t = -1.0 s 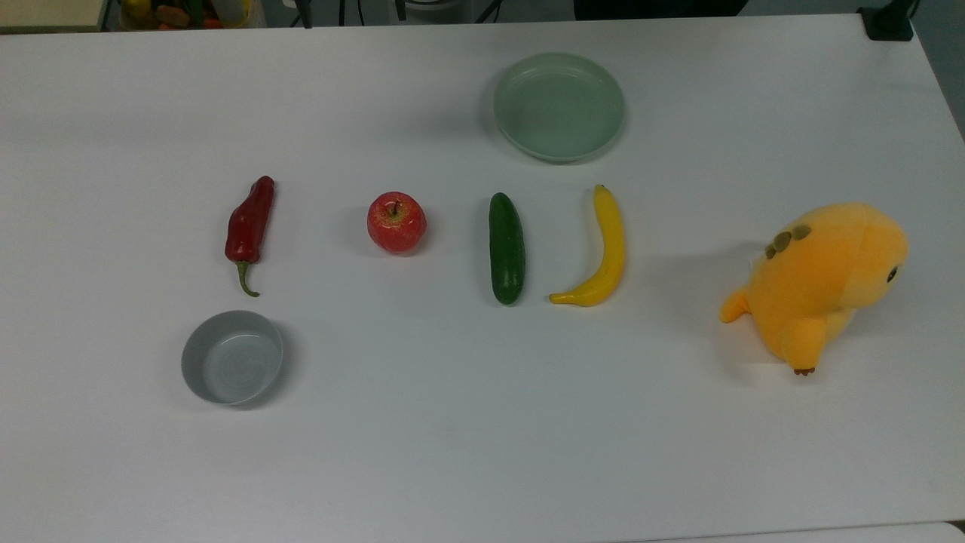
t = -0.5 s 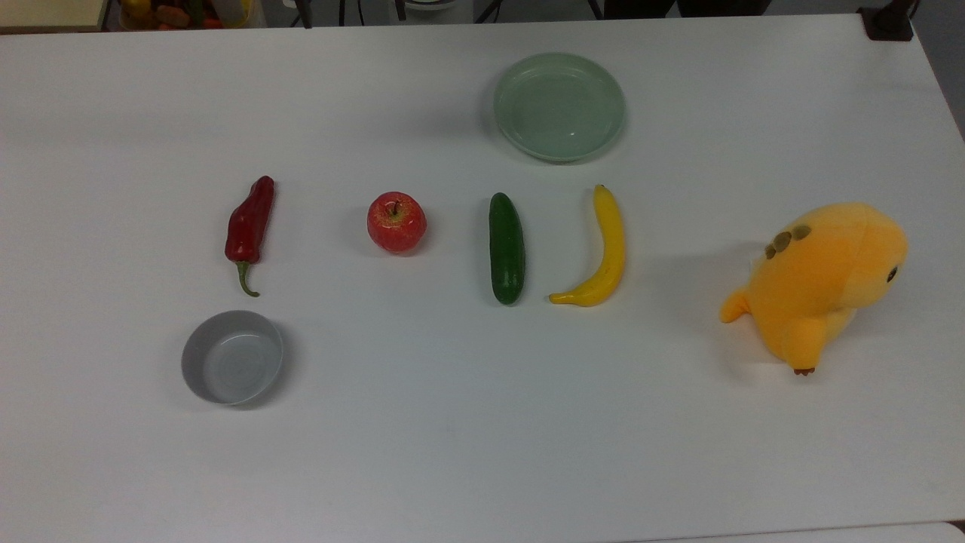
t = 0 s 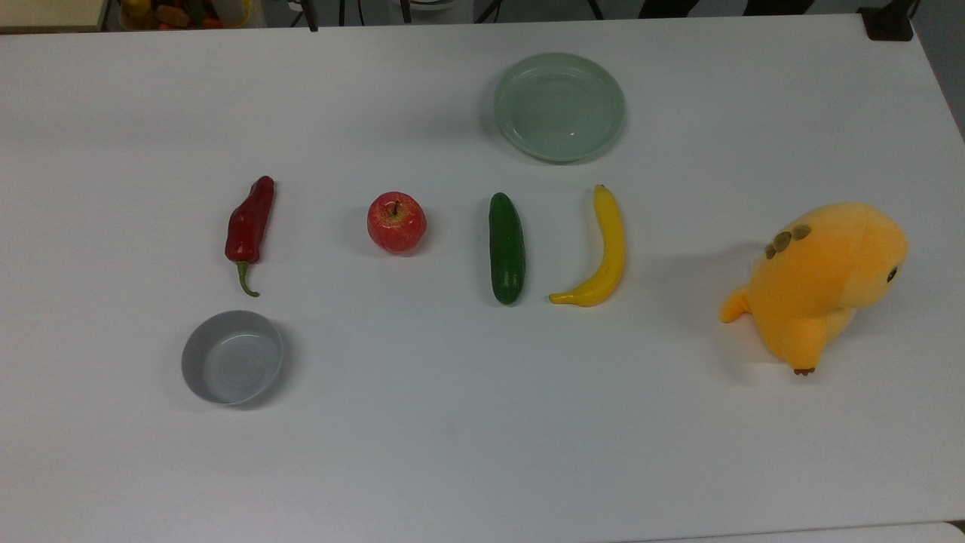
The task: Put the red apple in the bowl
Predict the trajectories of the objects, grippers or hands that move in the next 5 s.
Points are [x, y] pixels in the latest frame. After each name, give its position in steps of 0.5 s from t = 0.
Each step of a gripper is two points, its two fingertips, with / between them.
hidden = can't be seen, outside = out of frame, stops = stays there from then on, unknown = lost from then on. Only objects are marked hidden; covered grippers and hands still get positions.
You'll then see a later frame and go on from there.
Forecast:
red apple: [397, 222] [397, 222] [397, 222] [397, 222] [397, 222] [397, 222] [397, 222] [396, 222] [395, 223] [384, 221] [351, 221]
black two-finger gripper: [314, 30]/[409, 23] [321, 36]/[413, 27] [326, 60]/[416, 51] [354, 125]/[438, 115] [366, 174]/[443, 163] [362, 204]/[437, 195] [359, 221]/[431, 214] [360, 230]/[429, 223] [365, 232]/[425, 226] [353, 230]/[416, 224] [318, 228]/[385, 225]

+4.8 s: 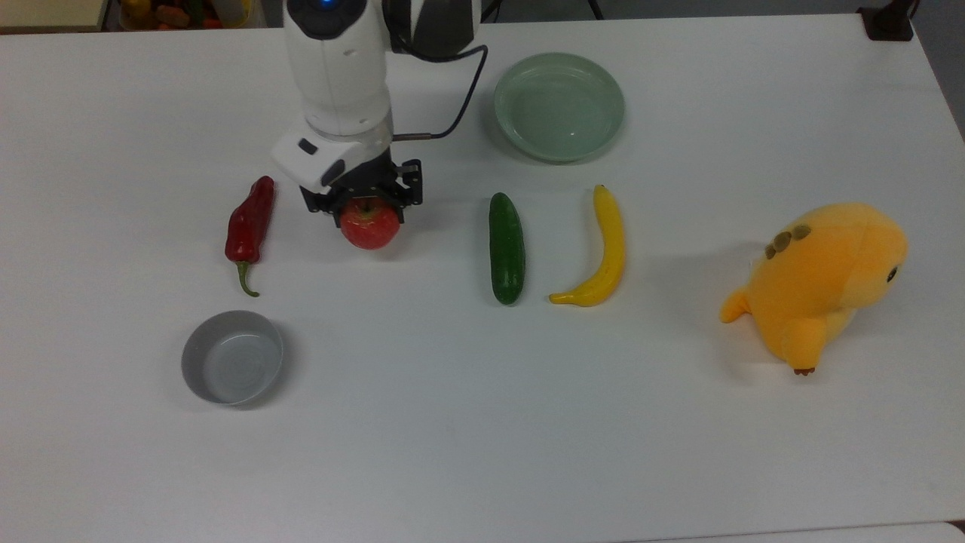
red apple: [369, 219] [321, 224] [262, 255] [239, 306] [232, 341] [239, 347] [241, 350] [240, 356] [238, 365] stops
black two-finger gripper: [338, 226]/[403, 222] [286, 232]/[357, 230] [224, 261]/[300, 260] [201, 311]/[277, 312] [195, 346]/[270, 348] [202, 351]/[276, 352] [203, 351]/[280, 353] [199, 350]/[283, 353] [184, 349]/[271, 351] [166, 213]/[263, 213] outside

